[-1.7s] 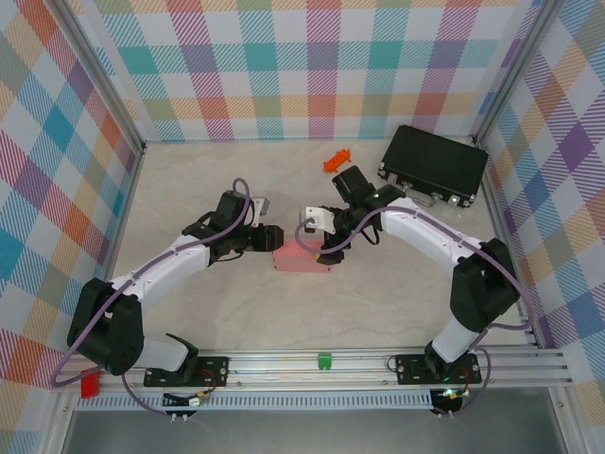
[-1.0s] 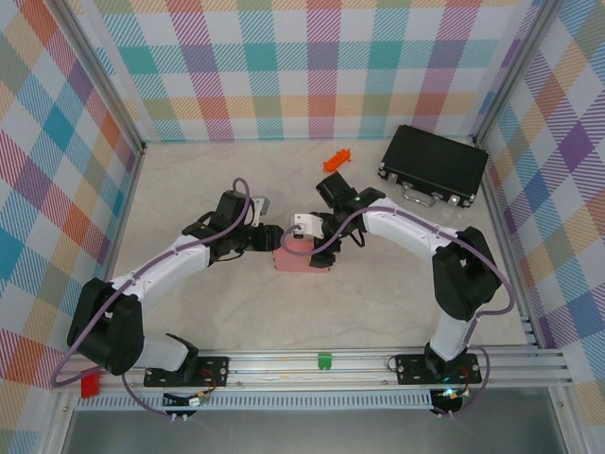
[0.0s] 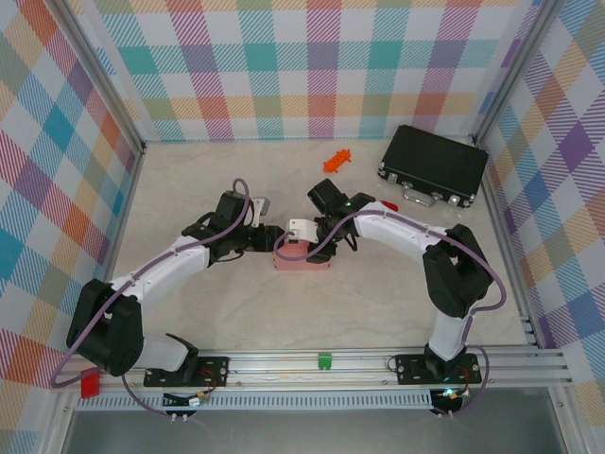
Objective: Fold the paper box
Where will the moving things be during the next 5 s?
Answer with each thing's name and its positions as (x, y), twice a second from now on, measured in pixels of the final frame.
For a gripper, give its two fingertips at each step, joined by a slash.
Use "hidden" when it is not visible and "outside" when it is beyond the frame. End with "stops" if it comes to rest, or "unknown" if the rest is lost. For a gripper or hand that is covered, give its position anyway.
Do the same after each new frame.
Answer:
robot's right gripper: (308, 258)/(308, 243) (308, 258)/(307, 243) (308, 257)/(308, 243) (307, 257)/(308, 242) (307, 256)/(307, 241) (307, 255)/(307, 240) (307, 256)/(308, 239) (306, 255)/(307, 234) (304, 250)/(307, 225) (311, 232)/(319, 213) (318, 234)/(324, 222)

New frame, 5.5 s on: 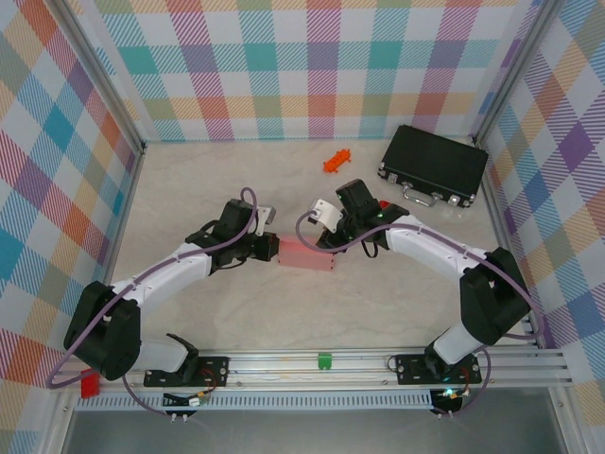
robot's left gripper: (277, 245)/(278, 245) (268, 253)/(276, 254) (265, 239)/(279, 241) (275, 242)/(284, 243) (271, 254)/(281, 256) (266, 272)/(279, 275) (236, 241)/(260, 241) (185, 239)/(218, 235) (187, 231)/(219, 227) (190, 222)/(221, 219) (189, 229)/(220, 225)
robot's right gripper: (319, 242)/(325, 230) (319, 245)/(325, 233) (318, 247)/(324, 235) (316, 249)/(322, 237) (314, 261)/(319, 248) (319, 279)/(325, 262) (340, 247)/(357, 233) (401, 227)/(425, 226) (406, 222)/(430, 223) (402, 214)/(425, 213) (398, 220)/(425, 218)

